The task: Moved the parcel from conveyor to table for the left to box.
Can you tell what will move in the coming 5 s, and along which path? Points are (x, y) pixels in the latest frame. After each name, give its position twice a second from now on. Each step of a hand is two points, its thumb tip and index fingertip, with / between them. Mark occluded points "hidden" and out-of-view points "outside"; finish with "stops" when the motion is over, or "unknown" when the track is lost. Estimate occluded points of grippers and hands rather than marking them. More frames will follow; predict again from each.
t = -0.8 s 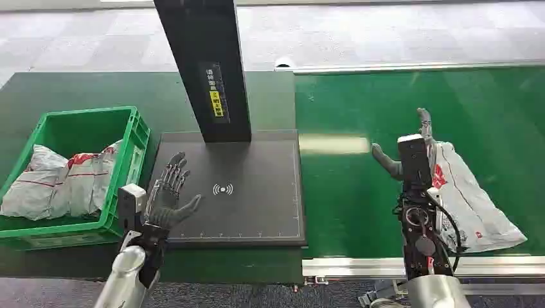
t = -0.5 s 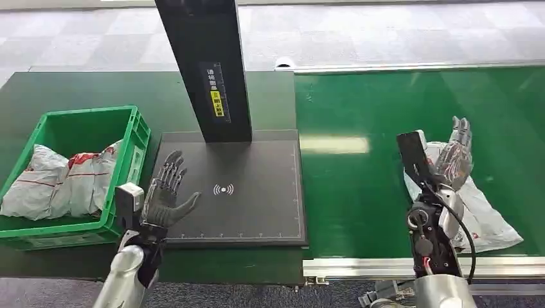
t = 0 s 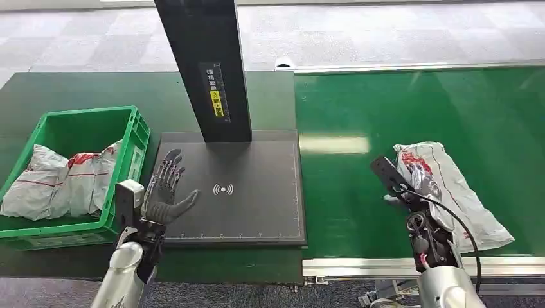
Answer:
white plastic parcel with red print: (452, 200) (445, 199) (437, 199) (430, 199) (422, 200) (408, 203) (397, 194) (392, 173) (403, 143) (329, 133) (301, 164)
left robot hand: (198, 191)/(179, 150) (191, 198)/(170, 157) (188, 197)/(166, 156) (189, 191)/(167, 151) (191, 188)/(170, 149) (192, 188)/(170, 149) (187, 191)/(166, 151) (182, 195)/(160, 153) (166, 183)/(128, 146) (126, 153)/(53, 127) (142, 145)/(73, 117)
right robot hand: (385, 198)/(413, 165) (392, 180)/(423, 143) (390, 180)/(422, 153) (384, 195)/(413, 169) (382, 203)/(404, 176) (379, 199)/(393, 179) (382, 184)/(393, 162) (387, 167)/(402, 139) (404, 130)/(412, 115) (336, 123)/(340, 107) (286, 158)/(287, 141)

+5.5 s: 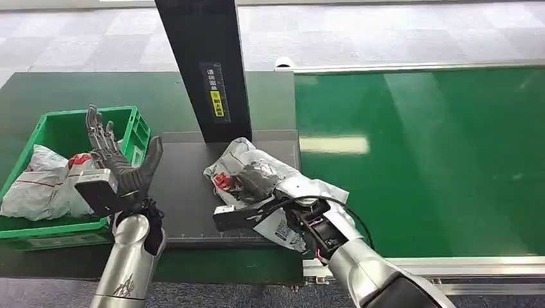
white plastic parcel with red print: (273, 196) (273, 196) (273, 196) (275, 197) (277, 197) (284, 196) (261, 189) (200, 146) (170, 134) (91, 147) (56, 156)
white plastic parcel with red print: hidden hidden hidden hidden hidden (541, 177) (540, 175) (538, 174) (535, 172) (533, 172) (531, 171)
left robot hand: (158, 138)/(93, 106) (158, 141)/(93, 111) (170, 147)/(116, 111) (213, 169)/(196, 142) (251, 187)/(262, 168) (273, 187)/(269, 177) (244, 187)/(234, 176) (190, 152)/(184, 129) (165, 141)/(158, 116) (89, 145)/(79, 132) (66, 147)/(50, 135)
right robot hand: (236, 193)/(235, 175) (242, 178)/(238, 133) (261, 161)/(274, 111) (285, 145)/(308, 101) (304, 132)/(336, 93) (307, 131)/(341, 94) (307, 147)/(337, 113) (305, 159)/(332, 126) (304, 163)/(331, 131) (295, 163)/(320, 128) (287, 164)/(310, 126)

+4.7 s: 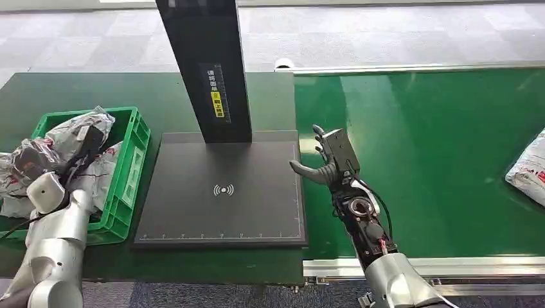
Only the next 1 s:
white plastic parcel with red print: (53, 154) (58, 157) (65, 154)
left robot hand: (53, 148)/(42, 140) (75, 146)/(56, 132) (83, 120)/(30, 77)

